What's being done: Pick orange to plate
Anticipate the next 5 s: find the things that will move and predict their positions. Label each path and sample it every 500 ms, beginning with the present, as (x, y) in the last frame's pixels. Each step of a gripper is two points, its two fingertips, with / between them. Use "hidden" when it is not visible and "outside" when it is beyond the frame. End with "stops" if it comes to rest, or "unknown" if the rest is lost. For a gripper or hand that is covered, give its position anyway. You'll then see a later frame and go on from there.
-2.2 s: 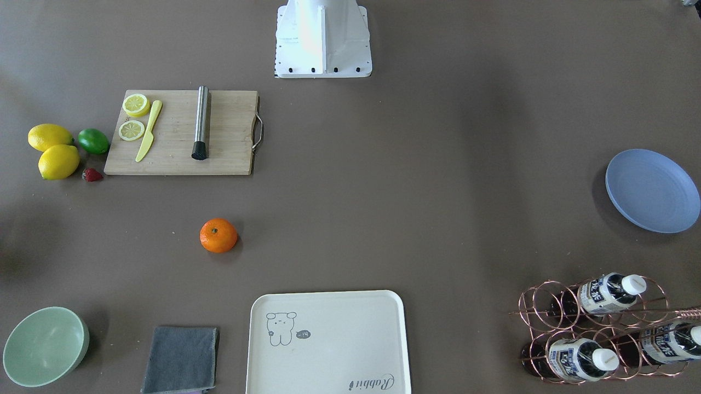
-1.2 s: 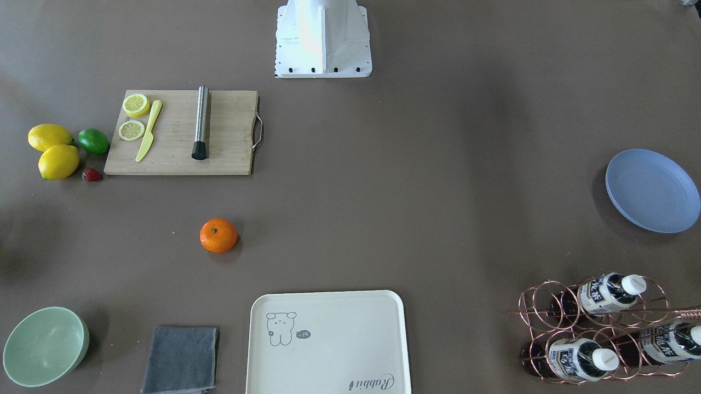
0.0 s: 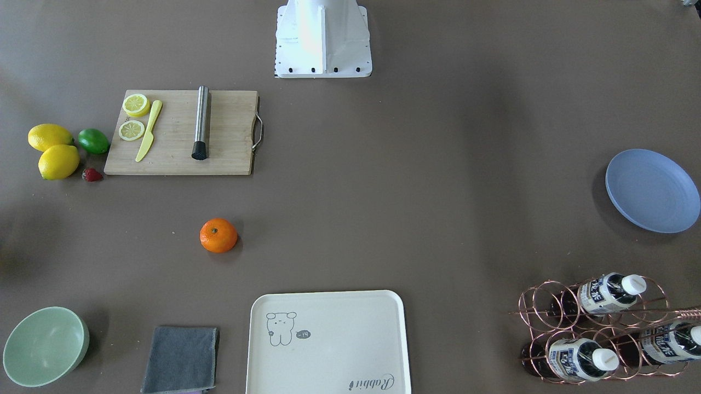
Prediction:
robot's left gripper: outside outside outside outside outside outside outside outside/(695, 194) outside/(687, 194) stops

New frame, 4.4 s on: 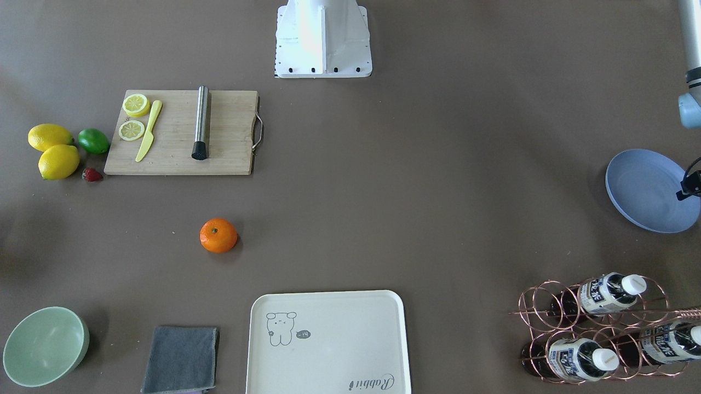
blue plate: (653, 190) (649, 193) (646, 196) (605, 202) (517, 190) (428, 177) (370, 164) (338, 151) (318, 142) stops
orange: (218, 235) (218, 235) (218, 235) (218, 235) (218, 235) (218, 235) (218, 235) (218, 235) (222, 230) (232, 213) (242, 197)
robot's left gripper: outside/(687, 194) outside/(689, 195) (695, 197)/(692, 197) (678, 201)/(676, 201) (586, 178)/(585, 179) (463, 162)/(461, 163) (391, 147)/(389, 147) (365, 134)/(364, 134) (362, 133)/(360, 133) (374, 130)/(350, 131) (385, 141)/(360, 140)
robot's right gripper: outside outside outside outside (55, 180)/(7, 200) (153, 192)/(109, 209) (204, 208)/(161, 223) (225, 227)/(184, 241) (234, 227)/(194, 241) (235, 228)/(200, 240) (245, 210)/(212, 222)

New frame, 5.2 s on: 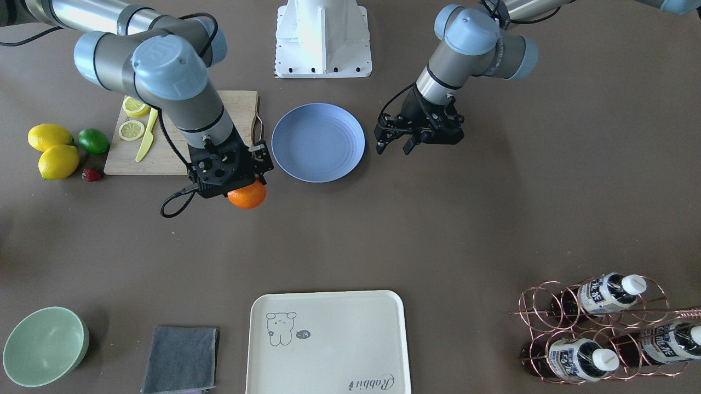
orange: (246, 190) (280, 160) (311, 132) (315, 137) stops
robot's left gripper: (407, 151)/(381, 151) (479, 175)/(453, 175) (491, 177)/(462, 177) (492, 176)/(462, 176) (493, 176)/(462, 176) (547, 188)/(515, 188) (698, 179)/(652, 177) outside outside stops
robot's right gripper: (262, 183)/(229, 194) (316, 133)/(286, 142) (325, 126)/(297, 134) (330, 133)/(303, 141) (334, 132)/(300, 143) (278, 147)/(237, 158) (127, 181)/(76, 195) outside outside outside outside

